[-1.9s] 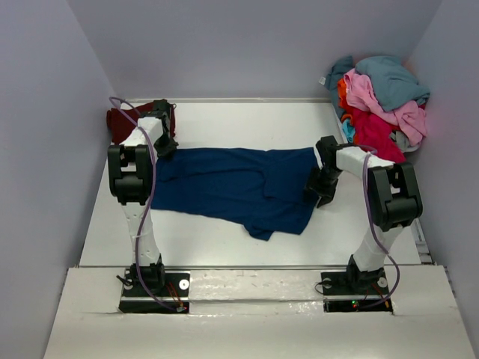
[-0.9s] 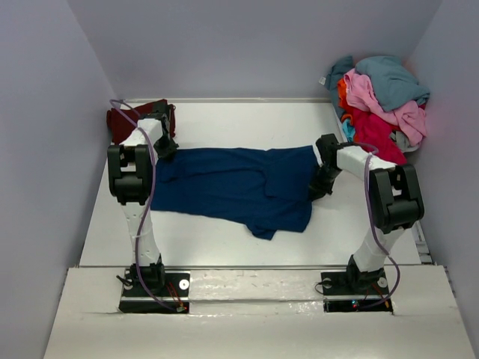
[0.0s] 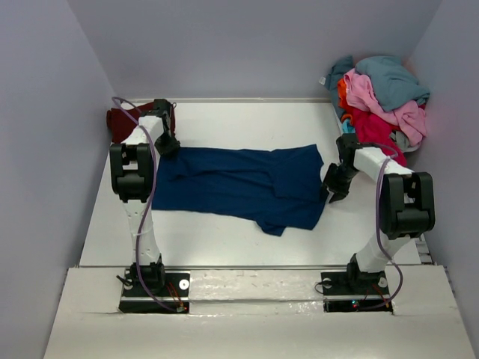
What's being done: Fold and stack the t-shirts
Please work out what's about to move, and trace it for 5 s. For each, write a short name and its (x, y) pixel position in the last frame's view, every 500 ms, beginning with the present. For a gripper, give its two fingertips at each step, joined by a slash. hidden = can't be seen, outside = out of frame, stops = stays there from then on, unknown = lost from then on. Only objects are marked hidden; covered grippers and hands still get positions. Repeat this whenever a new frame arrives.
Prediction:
robot's left gripper: (168, 159)/(175, 155) (160, 155)/(174, 148) (166, 137)/(180, 131) (177, 157)/(191, 153) (181, 154)/(194, 149) (177, 150)/(190, 146) (171, 150)/(185, 145) (170, 163)/(184, 158) (175, 177)/(188, 171) stops
robot's right gripper: (320, 197)/(329, 202) (311, 183)/(325, 187) (303, 170)/(315, 174) (300, 167)/(309, 170) (301, 166)/(310, 169) (305, 151)/(313, 155) (305, 151)/(314, 154) (297, 155)/(307, 157) (298, 163)/(307, 166) (298, 165)/(307, 167) (298, 168)/(308, 170)

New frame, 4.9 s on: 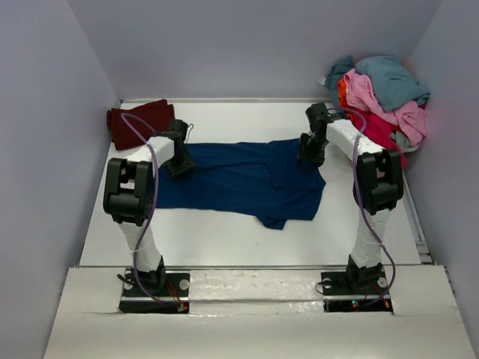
robot's left gripper: (178, 179)/(189, 172) (173, 178)/(184, 172) (174, 173)/(176, 172) (171, 174)/(172, 173) (166, 174)/(172, 170) (165, 177)/(176, 170) (161, 177)/(172, 169) (166, 175)/(174, 170) (167, 176)/(174, 171) (165, 177)/(173, 171) (169, 174)/(169, 174)

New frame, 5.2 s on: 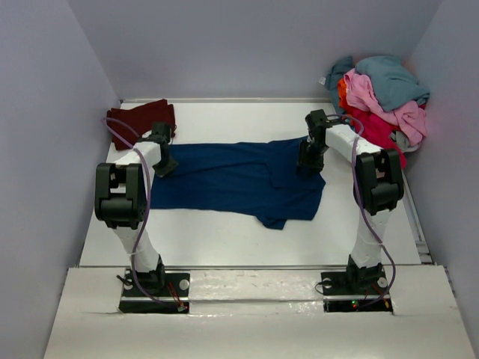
robot's left gripper: (167, 175)/(167, 175) (162, 173)/(162, 173) (158, 175)/(158, 175) (149, 181)/(166, 169) (151, 180)/(169, 169) (153, 192)/(171, 181) (159, 170)/(175, 161) (162, 157)/(177, 149) (160, 157)/(176, 148) (161, 156)/(174, 149) (166, 153)/(169, 151)
robot's right gripper: (297, 174)/(307, 176) (297, 174)/(306, 176) (297, 174)/(306, 176) (296, 171)/(308, 173) (287, 181)/(300, 182) (282, 201)/(295, 201) (269, 179)/(281, 179) (287, 151)/(299, 154) (286, 153)/(299, 158) (294, 146)/(308, 152) (296, 151)/(300, 152)

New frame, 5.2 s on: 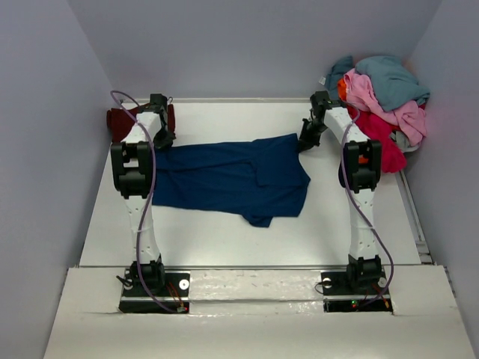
navy blue t-shirt: (234, 177) (237, 172) (240, 169) stops
robot's left gripper: (168, 151)/(168, 151) (172, 147)/(172, 146) (174, 143)/(174, 143) (166, 143)/(184, 136) (159, 133)/(181, 124) (162, 182)/(183, 173) (162, 180)/(182, 170) stops
robot's right gripper: (297, 152)/(297, 152) (299, 149)/(299, 149) (307, 142)/(307, 142) (304, 139)/(316, 145) (302, 136)/(317, 141) (287, 183)/(300, 185) (269, 211)/(282, 210) (266, 224)/(278, 224) (256, 217)/(267, 217) (259, 214)/(271, 214) (262, 217)/(274, 217)

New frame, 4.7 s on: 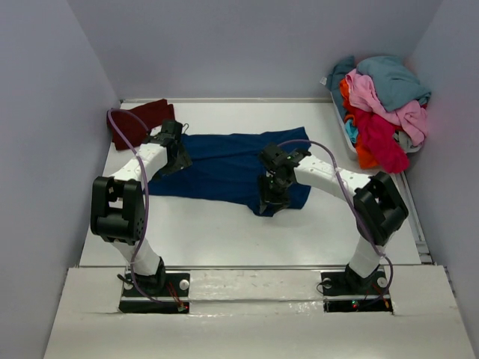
robot's right gripper: (260, 212)/(272, 213) (262, 217)/(274, 218) (264, 213)/(275, 214) (270, 212)/(270, 212) (274, 208)/(274, 208) (277, 207)/(277, 207) (264, 198)/(264, 198) (253, 199)/(268, 197) (270, 215)/(287, 212) (278, 230)/(292, 228) (276, 223)/(288, 222)

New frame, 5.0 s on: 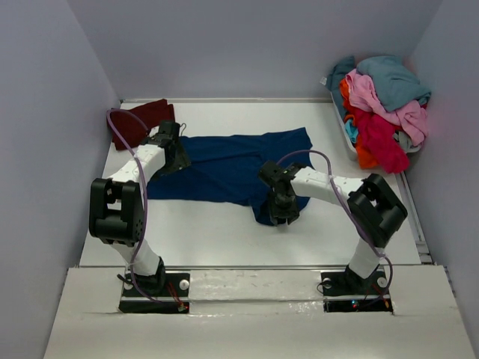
navy blue t-shirt: (239, 171) (238, 171) (238, 171) (238, 171) (238, 171) (238, 171) (238, 171) (238, 171) (238, 170) (239, 162) (237, 157)
robot's left gripper: (160, 178)/(182, 169) (160, 178)/(181, 169) (160, 178)/(181, 169) (159, 178)/(180, 169) (150, 193)/(171, 182) (148, 206)/(168, 194) (155, 203)/(163, 198) (162, 196)/(162, 196) (158, 191)/(158, 191) (151, 160)/(151, 160) (157, 151)/(157, 151)
robot's right gripper: (277, 224)/(288, 223) (281, 219)/(281, 219) (281, 192)/(282, 192) (281, 192)/(282, 192) (284, 190)/(284, 190) (285, 194)/(285, 194) (285, 195)/(285, 195) (286, 196)/(286, 196) (288, 191)/(288, 191) (294, 161)/(294, 161) (301, 141)/(302, 141)

